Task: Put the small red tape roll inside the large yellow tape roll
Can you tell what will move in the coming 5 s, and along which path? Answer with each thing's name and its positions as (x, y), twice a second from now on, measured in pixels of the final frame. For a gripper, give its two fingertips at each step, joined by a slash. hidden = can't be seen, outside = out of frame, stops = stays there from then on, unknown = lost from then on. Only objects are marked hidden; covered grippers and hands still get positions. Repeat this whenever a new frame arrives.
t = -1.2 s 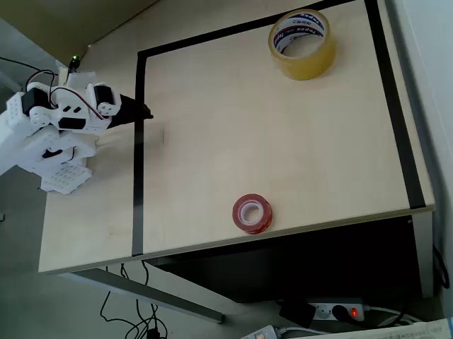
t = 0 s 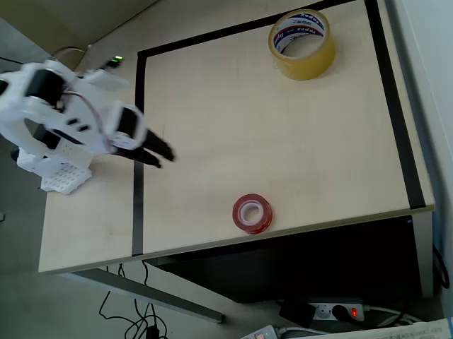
small red tape roll: (252, 214) (252, 214) (252, 214) (247, 207) (247, 140) (266, 38) (282, 16) (298, 36) (302, 50) stops
gripper: (164, 166)/(175, 162) (205, 193)/(236, 190) (218, 211)/(249, 211) (222, 215)/(242, 216) (241, 174)/(246, 172) (265, 33)/(267, 26) (286, 28)/(288, 22) (289, 38)/(293, 26) (283, 68)/(298, 43) (211, 92)/(212, 92) (158, 71)/(158, 71)

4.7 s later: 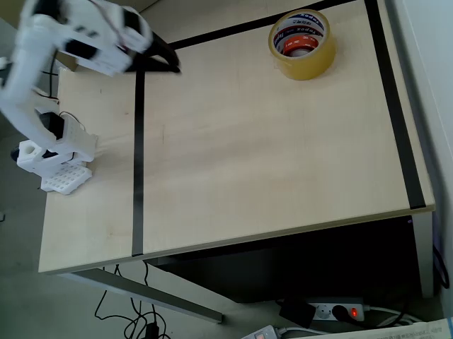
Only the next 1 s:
gripper: (181, 69)/(181, 69) (157, 107)/(157, 107) (154, 141)/(154, 141)

